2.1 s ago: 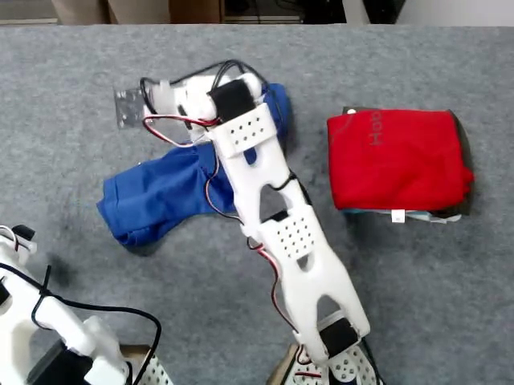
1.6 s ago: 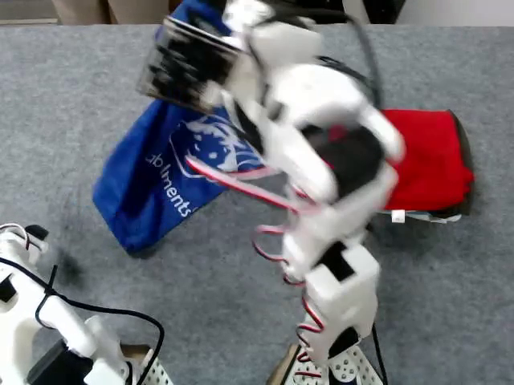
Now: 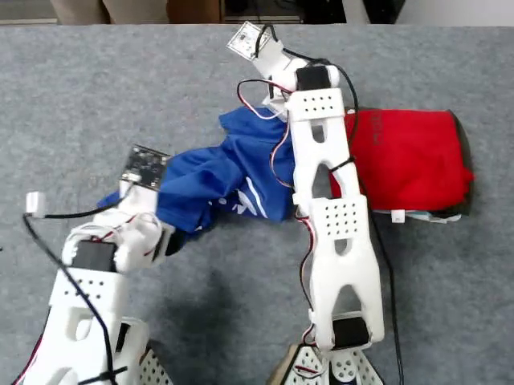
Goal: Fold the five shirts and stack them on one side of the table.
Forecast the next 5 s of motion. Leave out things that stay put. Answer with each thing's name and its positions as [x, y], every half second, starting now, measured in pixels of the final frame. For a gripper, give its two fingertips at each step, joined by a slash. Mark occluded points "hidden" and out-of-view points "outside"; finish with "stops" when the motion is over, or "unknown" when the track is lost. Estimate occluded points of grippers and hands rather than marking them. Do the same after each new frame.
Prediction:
blue t-shirt: [210, 183] [210, 183] [210, 183] [210, 182] [213, 180] [213, 177] [208, 175] [202, 172] [155, 134] [179, 168] [205, 202]
left gripper: [181, 234]/[159, 223] [194, 226]/[177, 213] [199, 220]/[183, 209] [196, 213]/[188, 207] [184, 199]/[179, 195] [161, 180]/[156, 178] [130, 165]/[125, 164] [99, 149]/[93, 150] [14, 135]/[11, 140] outside outside
right gripper: [276, 120]/[282, 120] [276, 127]/[282, 126] [276, 128]/[282, 128] [276, 128]/[282, 128] [276, 128]/[282, 128] [276, 121]/[281, 120] [274, 103]/[280, 101] [273, 85]/[279, 83] [262, 11]/[269, 8] [304, 41]/[314, 35] [325, 48]/[338, 42]

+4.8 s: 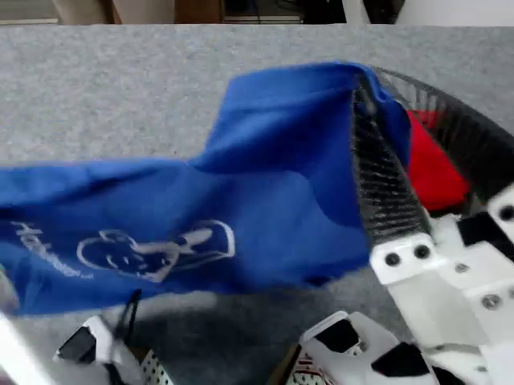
blue t-shirt: [213, 205] [193, 199] [145, 183] [136, 158] [139, 158] [151, 179] [162, 199] [162, 203] stops
left gripper: outside outside outside outside outside outside [44, 186]/[39, 190] [49, 217]/[43, 221] [45, 239]/[40, 243] [39, 247]/[30, 254] [39, 232]/[24, 244]
right gripper: [358, 79]/[369, 71] [275, 2]/[291, 0] [143, 2]/[151, 0] [149, 2]/[156, 0] [148, 12]/[154, 7] [167, 60]/[172, 54] [191, 132]/[195, 127] [211, 181]/[216, 176] [226, 224]/[231, 219] [227, 244]/[233, 236] [218, 243]/[226, 229]

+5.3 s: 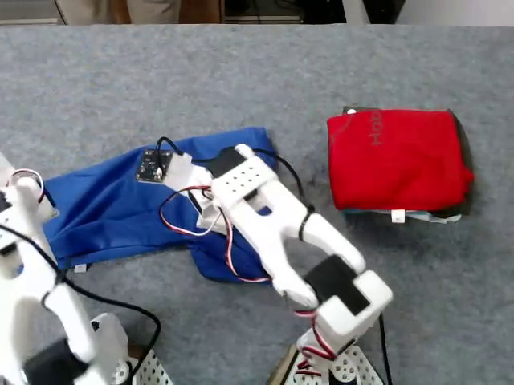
left gripper: [59, 205]/[43, 217] [66, 206]/[54, 218] [68, 207]/[58, 217] [61, 204]/[53, 211] [52, 199]/[46, 204] [40, 193]/[34, 197] [29, 184]/[24, 189] [18, 176]/[13, 181] [31, 186]/[16, 201] [37, 225]/[21, 240] [28, 228]/[13, 242]
right gripper: [210, 234]/[220, 218] [207, 258]/[215, 242] [207, 259]/[214, 245] [204, 260]/[212, 246] [207, 249]/[216, 235] [232, 172]/[244, 159] [242, 156]/[254, 146] [252, 141]/[263, 133] [251, 143]/[262, 135] [245, 151]/[257, 143] [236, 147]/[247, 137]

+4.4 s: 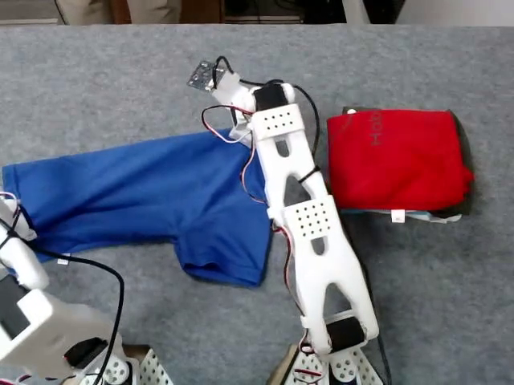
blue t-shirt: [153, 200] [153, 200] [153, 200] [153, 200] [153, 200] [152, 199] [149, 197] [142, 194] [136, 190] stops
left gripper: [39, 225]/[22, 239] [30, 227]/[14, 242] [25, 233]/[12, 246] [38, 245]/[29, 255] stops
right gripper: [247, 152]/[259, 144] [238, 148]/[249, 138] [227, 163]/[238, 151] [218, 249]/[227, 232] [215, 279]/[224, 264] [209, 274]/[215, 266] [205, 253]/[209, 247] [204, 223]/[208, 217] [203, 194]/[207, 187] [209, 165]/[217, 153] [208, 198]/[216, 186]

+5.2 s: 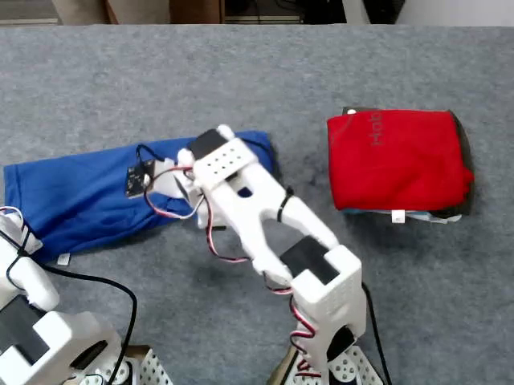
blue t-shirt: [133, 188] [131, 188] [131, 188] [131, 188] [131, 188] [130, 189] [124, 190] [106, 193] [95, 193] [109, 184] [125, 180]
left gripper: [40, 245]/[32, 253] [40, 245]/[32, 253] [40, 245]/[32, 253] outside [11, 199]/[2, 218] [25, 201]/[10, 218] [22, 204]/[16, 211] outside outside [108, 151]/[102, 152] [141, 148]/[135, 149]
right gripper: [204, 226]/[210, 215] [188, 177]/[194, 166] [189, 160]/[195, 149] [220, 160]/[229, 149] [233, 167]/[243, 156] [229, 170]/[239, 159] [227, 169]/[237, 158] [229, 163]/[239, 152] [238, 150]/[248, 140] [242, 144]/[253, 136] [255, 140]/[266, 133]

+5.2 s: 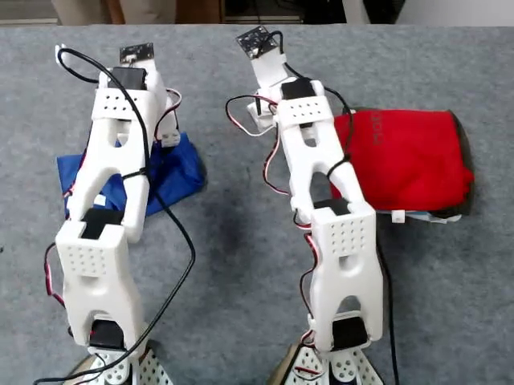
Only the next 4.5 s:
blue t-shirt: [127, 181] [128, 182] [128, 182] [128, 182] [128, 183] [128, 185] [135, 193] [137, 196] stops
left gripper: [163, 146]/[157, 146] [187, 143]/[171, 141] [102, 137]/[82, 142] [28, 161]/[13, 171] [13, 207]/[4, 216] [11, 214]/[2, 222] [12, 213]/[3, 221] [16, 210]/[7, 218] stops
right gripper: [263, 136]/[275, 132] [263, 136]/[275, 132] [243, 144]/[254, 136] [197, 166]/[206, 155] [141, 193]/[147, 181] [152, 200]/[158, 188] [173, 192]/[181, 180] [167, 187]/[175, 176] [168, 194]/[177, 183] [173, 199]/[181, 188]

